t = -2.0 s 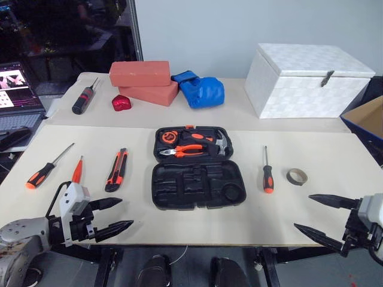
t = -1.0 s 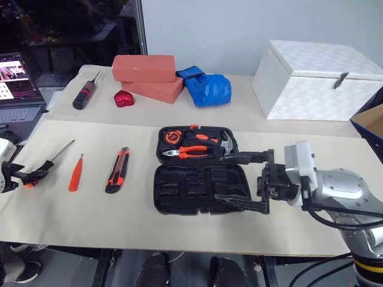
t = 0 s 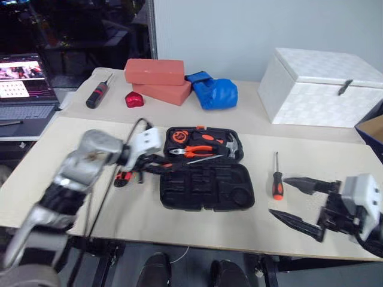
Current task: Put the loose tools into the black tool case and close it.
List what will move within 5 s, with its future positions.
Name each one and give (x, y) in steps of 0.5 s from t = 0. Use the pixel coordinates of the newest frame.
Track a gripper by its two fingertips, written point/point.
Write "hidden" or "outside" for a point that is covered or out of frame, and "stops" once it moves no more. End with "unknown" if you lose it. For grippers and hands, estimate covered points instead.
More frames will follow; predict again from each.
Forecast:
black and orange screwdriver: (187, 163) (194, 168) (193, 169) (194, 169) (190, 168) (191, 168) (188, 168) stops
black and orange screwdriver: (278, 178) (275, 177) (277, 178) (278, 179) (274, 176) (277, 178) (262, 164) (209, 175) stops
left gripper: (172, 161)/(174, 171) (181, 164)/(182, 172) (183, 165)/(182, 174) (194, 166)/(194, 169) (204, 170)/(203, 173) (205, 166)/(210, 192) (183, 166)/(190, 191) (147, 176)/(154, 202) (147, 175)/(155, 201) (144, 176)/(153, 199) (101, 168)/(118, 184)
right gripper: (283, 180)/(268, 210) (297, 174)/(281, 206) (293, 171)/(277, 201) (291, 166)/(271, 191) (297, 179)/(278, 182) (281, 177)/(271, 181) (269, 165)/(260, 169) (214, 171)/(211, 176) (218, 169)/(213, 178) (209, 172)/(209, 175) (200, 170)/(200, 174)

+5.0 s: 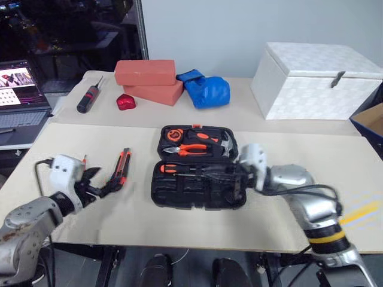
black and orange screwdriver: (188, 169) (188, 169) (191, 169) (192, 168) (193, 168) (194, 168) (193, 168) (190, 168) (194, 168) stops
black and orange screwdriver: (208, 176) (209, 178) (212, 178) (213, 178) (213, 178) (214, 178) (213, 178) (211, 177) (214, 177) stops
slim orange tester screwdriver: (80, 173) (80, 173) (105, 159) (138, 168) (171, 176) (183, 180) (182, 181) (181, 180) (184, 180) stops
orange and black utility knife: (120, 170) (120, 171) (123, 169) (124, 168) (125, 168) (125, 168) (125, 168) (123, 169) (144, 165) (180, 173) (192, 194)
left gripper: (101, 168)/(118, 184) (78, 173)/(92, 173) (103, 157)/(109, 161) (135, 164)/(139, 171) (167, 172)/(168, 181) (187, 163)/(189, 167) (168, 161)/(173, 165) (133, 152)/(145, 156) (140, 163)/(149, 170) (176, 171)/(180, 183) (191, 191)/(193, 200)
right gripper: (200, 170)/(200, 174) (220, 157)/(214, 189) (229, 161)/(220, 194) (247, 168)/(237, 202) (266, 175)/(254, 211) (271, 176)/(258, 212) (263, 173)/(252, 208) (256, 170)/(247, 205) (258, 171)/(250, 206) (271, 178)/(262, 213) (282, 180)/(271, 216)

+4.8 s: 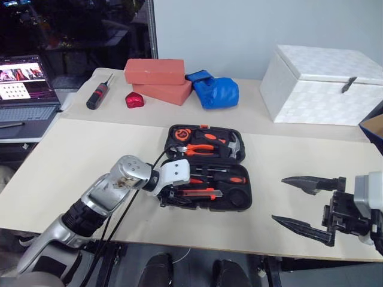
black tape roll: (311, 187) (311, 187) (311, 186) (310, 185) (309, 184) (305, 182) (256, 191) (239, 197) (238, 197) (236, 196) (233, 191)
black tool case: (205, 169) (205, 169) (204, 169) (204, 169) (203, 169) (202, 169) (204, 169) (204, 169) (204, 169) (202, 168) (200, 161)
left gripper: (189, 191)/(191, 202) (195, 191)/(194, 197) (199, 184)/(199, 196) (202, 174)/(203, 196) (209, 166)/(213, 195) (205, 168)/(209, 197) (181, 178)/(184, 207) (169, 182)/(172, 211) (170, 156)/(177, 172) (172, 137)/(181, 143) (168, 133)/(176, 138)
right gripper: (281, 181)/(271, 216) (282, 179)/(272, 215) (292, 180)/(279, 210) (304, 183)/(287, 203) (312, 182)/(294, 192) (307, 178)/(295, 183) (257, 190)/(249, 200) (241, 196)/(235, 205) (239, 161)/(235, 166) (239, 138)/(236, 141) (238, 137)/(237, 142)

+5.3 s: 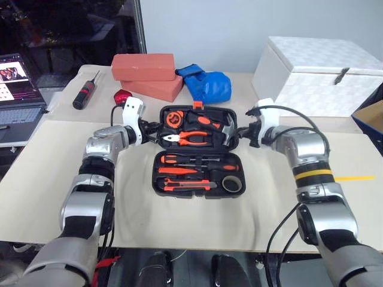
orange and black utility knife: (187, 185) (187, 191) (187, 198) hidden hidden hidden hidden hidden hidden hidden hidden
black tape roll: (232, 184) (233, 197) (233, 209) hidden hidden hidden hidden hidden hidden hidden hidden
black tool case: (199, 152) (204, 160) (204, 185) (198, 181) (189, 150) (189, 149) (189, 149) (187, 149) (185, 149) stops
left gripper: (162, 125)/(170, 130) (153, 133)/(155, 140) (121, 169)/(124, 180) (151, 181)/(151, 184) (169, 167)/(168, 170) (178, 158)/(177, 160) (179, 156)/(179, 159) (174, 156)/(173, 158) (174, 157)/(174, 159) stops
right gripper: (236, 129)/(236, 134) (257, 150)/(255, 154) (271, 203)/(267, 208) (231, 221)/(230, 224) (220, 152)/(218, 156) (217, 175)/(215, 177) (203, 171)/(201, 174) (204, 170)/(203, 173) (200, 163)/(198, 165) (195, 155)/(194, 158) (197, 148)/(195, 151)

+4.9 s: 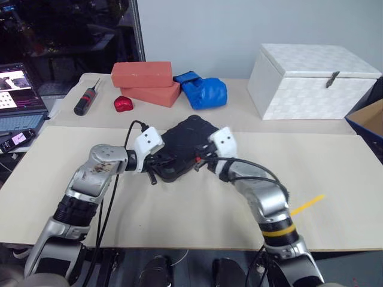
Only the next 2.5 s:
left gripper: (177, 158)/(176, 160) (176, 158)/(175, 160) (175, 158)/(174, 161) (176, 160)/(175, 162) (183, 164)/(183, 167) (178, 166)/(180, 169)
right gripper: (197, 147)/(195, 150) (198, 150)/(196, 153) (198, 153)/(197, 156) (195, 151)/(193, 154) (188, 142)/(186, 144) (196, 143)/(195, 146)

